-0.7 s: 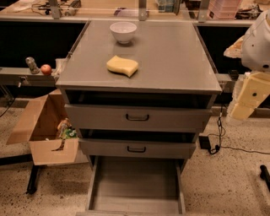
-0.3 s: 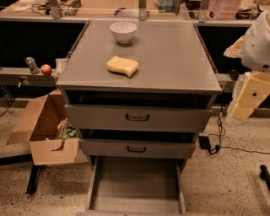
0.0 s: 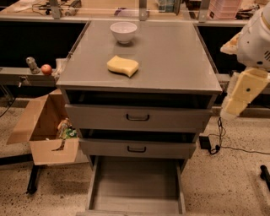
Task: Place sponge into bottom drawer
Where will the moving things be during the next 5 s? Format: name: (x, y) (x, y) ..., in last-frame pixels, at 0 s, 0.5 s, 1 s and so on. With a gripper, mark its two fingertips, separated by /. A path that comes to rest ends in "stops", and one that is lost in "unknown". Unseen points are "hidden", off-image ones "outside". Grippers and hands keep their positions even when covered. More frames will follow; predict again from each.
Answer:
yellow sponge: (122, 66) (122, 66) (122, 66) (122, 66) (122, 66) (122, 66) (122, 66) (121, 66) (120, 66) (120, 63) (119, 59)
robot gripper with yellow fingers: (226, 117)/(221, 50) (187, 90)/(190, 36) (167, 79)/(174, 33) (156, 75)/(164, 36) (144, 74)/(155, 39) (133, 75)/(146, 42) (127, 74)/(139, 47) (123, 73)/(132, 53) (119, 73)/(126, 59) (121, 70)/(126, 56) (122, 67)/(125, 52)

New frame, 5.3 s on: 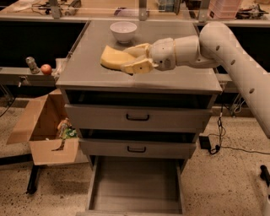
yellow sponge: (118, 60) (120, 78) (127, 108) (132, 127) (139, 140) (148, 156) (151, 167) (152, 178) (145, 189) (144, 189) (142, 188)
robot gripper with yellow fingers: (121, 68)/(123, 51) (123, 86)/(122, 68) (132, 115)/(128, 97) (138, 133)/(132, 115) (144, 146)/(139, 129) (151, 164)/(149, 147) (155, 175)/(153, 158) (154, 185)/(155, 170) (146, 195)/(148, 182) (146, 195)/(148, 182) (143, 194)/(146, 182)

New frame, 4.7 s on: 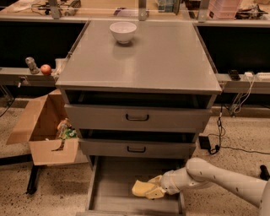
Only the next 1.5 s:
yellow sponge: (144, 189) (141, 187) (139, 185) (139, 183)
robot gripper with yellow fingers: (146, 195)/(148, 182) (142, 193)/(145, 181) (140, 191)/(143, 180) (140, 189)/(143, 178)

